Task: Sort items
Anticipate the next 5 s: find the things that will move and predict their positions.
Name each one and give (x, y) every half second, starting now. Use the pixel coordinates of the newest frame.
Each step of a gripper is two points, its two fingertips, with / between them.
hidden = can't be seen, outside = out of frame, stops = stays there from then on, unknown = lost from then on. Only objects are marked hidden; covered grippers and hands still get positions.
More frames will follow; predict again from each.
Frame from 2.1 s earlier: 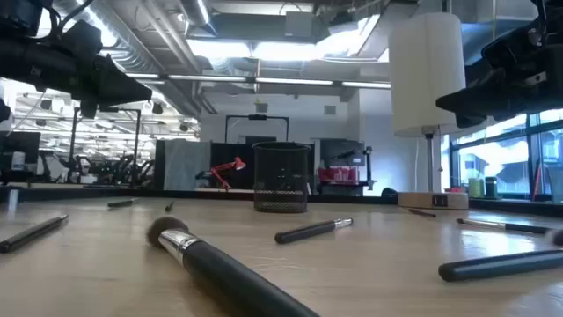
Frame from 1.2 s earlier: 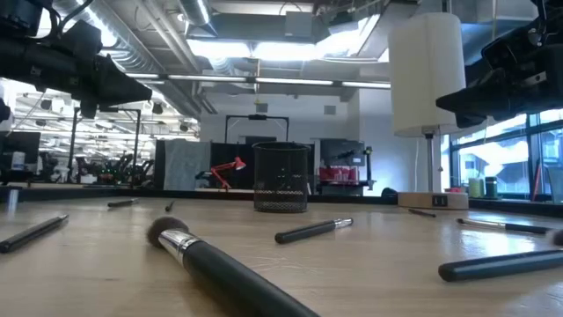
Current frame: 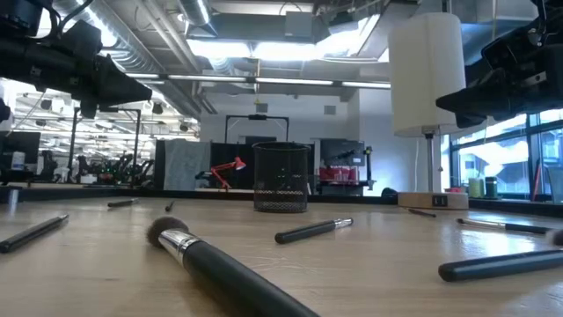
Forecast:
thin black makeup brush: (421, 212) (421, 212) (421, 212) (421, 212) (421, 212) (421, 212) (421, 212) (421, 212) (425, 212) (433, 211) (416, 198)
robot's left gripper: (152, 98)/(152, 96) (152, 98)/(152, 96) (145, 91)/(146, 90) (141, 67)/(143, 67) (158, 69)/(160, 68) (171, 58)/(173, 56) (188, 90)/(190, 89) (216, 116)/(218, 116) (228, 133)/(230, 133) (223, 127)/(225, 127) (218, 150)/(220, 151)
robot's right gripper: (439, 106)/(438, 107) (439, 106)/(438, 107) (439, 106)/(438, 107) (428, 80)/(428, 81) (431, 46)/(430, 47) (432, 150)/(432, 152) (413, 157)/(414, 158) (400, 172)/(404, 173) (405, 206)/(417, 206) (420, 224)/(421, 224) (399, 202)/(400, 202)

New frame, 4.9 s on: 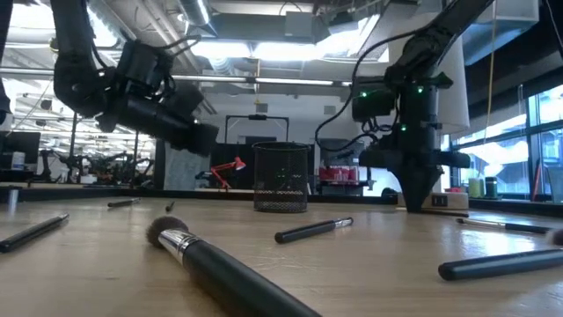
thin black makeup brush: (433, 211) (348, 144) (285, 114) (272, 131) (280, 163) (283, 175) stops
thin black makeup brush: (170, 206) (170, 206) (170, 206) (170, 206) (170, 206) (170, 206) (170, 206) (168, 202) (162, 192) (237, 106) (269, 112)
robot's left gripper: (218, 149)/(220, 150) (216, 143)/(218, 144) (214, 107)/(216, 106) (207, 122)/(209, 122) (199, 152)/(204, 150) (175, 172)/(182, 171) (163, 183)/(181, 182) (152, 212)/(167, 214) (162, 202)/(164, 202) (258, 70)/(260, 68) (282, 105)/(285, 105)
robot's right gripper: (410, 213)/(411, 213) (338, 128)/(339, 129) (283, 99)/(284, 100) (272, 112)/(278, 114) (286, 119)/(294, 124) (333, 101)/(340, 106) (362, 94)/(368, 99) (378, 94)/(385, 99) (382, 84)/(388, 89) (390, 61)/(398, 66) (386, 54)/(394, 57)

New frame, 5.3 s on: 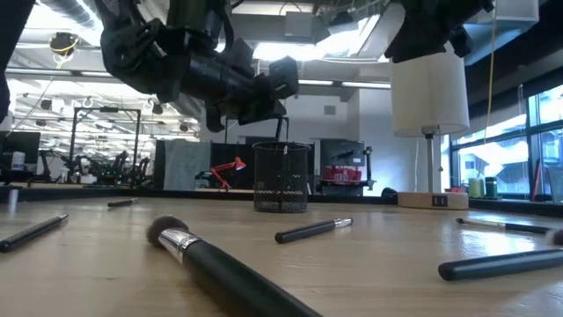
thin black makeup brush: (279, 131) (279, 159) (279, 176) stops
thin black makeup brush: (123, 203) (123, 203) (123, 203) (123, 203) (123, 203) (115, 202) (150, 181) (263, 79) (270, 119) (276, 159) (279, 175)
robot's left gripper: (282, 115)/(285, 114) (278, 120)/(287, 116) (213, 105)/(221, 101) (141, 170)/(148, 171) (132, 193)/(140, 196) (131, 205)/(133, 207) (172, 174)/(174, 175) (274, 60)/(275, 59) (289, 101)/(292, 100) (285, 118)/(294, 115) (261, 89)/(268, 87)
robot's right gripper: (387, 58)/(394, 62) (385, 59)/(392, 63) (374, 60)/(380, 66) (380, 74)/(387, 80) (376, 95)/(384, 98) (370, 103)/(377, 109) (377, 81)/(382, 89) (390, 62)/(395, 69) (410, 77)/(415, 84) (428, 99)/(434, 105) (498, 168)/(505, 170)

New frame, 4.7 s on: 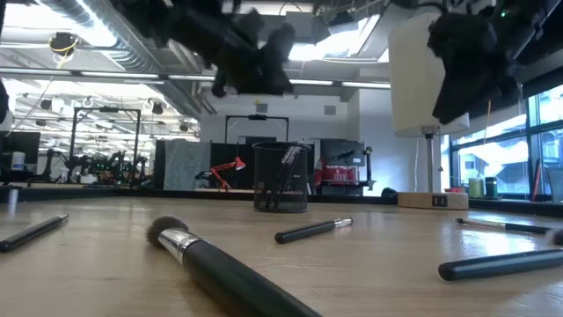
black makeup brush with silver ferrule: hidden hidden hidden hidden (492, 221) (475, 220) (471, 219) (483, 220) (476, 217) (392, 171) (289, 114)
robot's left gripper: (284, 92)/(292, 88) (249, 94)/(256, 94) (244, 94)/(250, 94) (242, 81)/(248, 81) (239, 85)/(244, 86) (237, 90)/(243, 91) (239, 90)/(244, 91) (236, 93)/(241, 94) (233, 97)/(238, 99) (223, 99)/(228, 102) (222, 99)/(227, 101)
robot's right gripper: (435, 118)/(442, 123) outside outside outside (507, 182)/(508, 182) (377, 117)/(377, 117) (422, 205)/(431, 206) (457, 244)/(461, 243) (440, 226)/(440, 226) (330, 82)/(331, 82) (290, 94)/(291, 95)

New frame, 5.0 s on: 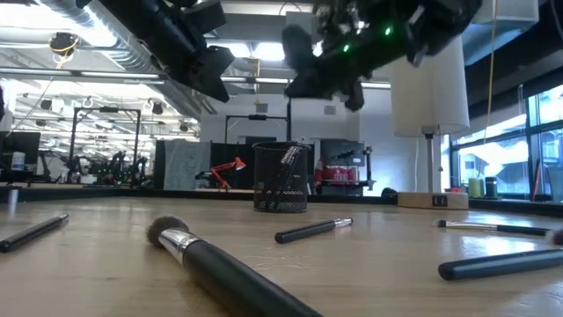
black makeup brush with silver ferrule: (289, 114) (267, 174) stops
black makeup brush with long silver ferrule: (499, 228) (499, 228) (499, 228) (499, 228) (499, 228) (479, 223) (390, 205) (373, 211) (362, 215) (401, 217) (446, 220)
robot's left gripper: (222, 99)/(227, 101) (221, 103)/(226, 105) (223, 111)/(227, 113) (238, 103)/(243, 103) stops
robot's right gripper: (290, 94)/(291, 95) (287, 101)/(296, 107) (362, 125)/(370, 133) (470, 188)/(473, 192) (506, 253)/(506, 251) (486, 246)/(486, 246) (375, 108)/(375, 108) (362, 142)/(364, 143) (338, 206)/(346, 207) (421, 235)/(422, 235) (491, 215)/(491, 215)

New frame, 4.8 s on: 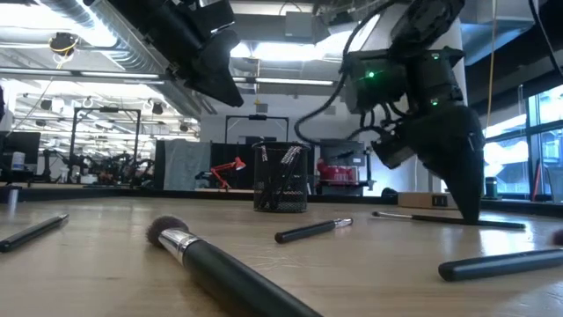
black makeup brush with long silver ferrule: (449, 220) (441, 221) (434, 222) (429, 222) (445, 221) (412, 179) (338, 110) (300, 105) (286, 142) (275, 173) (275, 173)
robot's left gripper: (237, 106)/(242, 106) (237, 106)/(242, 106) (237, 107)/(241, 107) (235, 109)/(239, 109) (235, 109)/(239, 110) (231, 112)/(235, 113) (228, 113)/(233, 114) (227, 114)/(231, 115) (223, 116)/(227, 118) (220, 123)/(225, 124) (263, 138)/(268, 137)
robot's right gripper: (481, 230)/(481, 230) (446, 195)/(448, 195) (399, 202)/(411, 203) (398, 229)/(410, 228) (419, 245)/(421, 244) (402, 223)/(403, 223) (332, 91)/(333, 92) (285, 83)/(286, 84) (280, 105)/(288, 109) (299, 94)/(309, 99) (365, 72)/(374, 77)

